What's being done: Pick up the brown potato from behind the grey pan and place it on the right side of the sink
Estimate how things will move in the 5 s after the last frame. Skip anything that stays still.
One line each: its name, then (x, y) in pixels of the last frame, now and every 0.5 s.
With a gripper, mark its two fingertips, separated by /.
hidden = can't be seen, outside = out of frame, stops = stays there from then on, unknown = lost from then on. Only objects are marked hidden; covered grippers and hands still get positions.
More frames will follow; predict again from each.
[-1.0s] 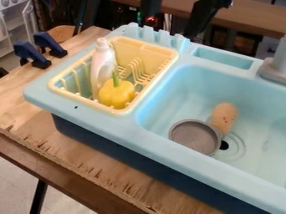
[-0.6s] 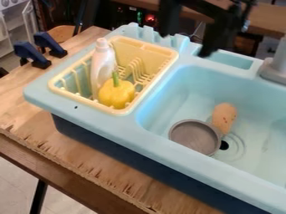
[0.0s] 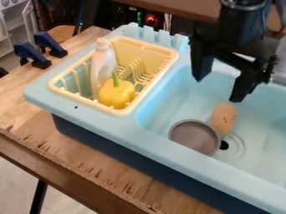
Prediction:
brown potato: (224, 118) (224, 118) (224, 118) (222, 117) (219, 117) (244, 120) (263, 131) (273, 154) (275, 159) stops
black robot gripper: (198, 81)/(234, 101) (197, 90)/(230, 107) (203, 106)/(236, 120) (203, 112)/(232, 122) (209, 116)/(227, 123) (233, 119)/(254, 125) (251, 130)/(274, 136) (260, 154)/(284, 160) (260, 145)/(284, 155) (257, 129)/(284, 142) (255, 119)/(284, 134)

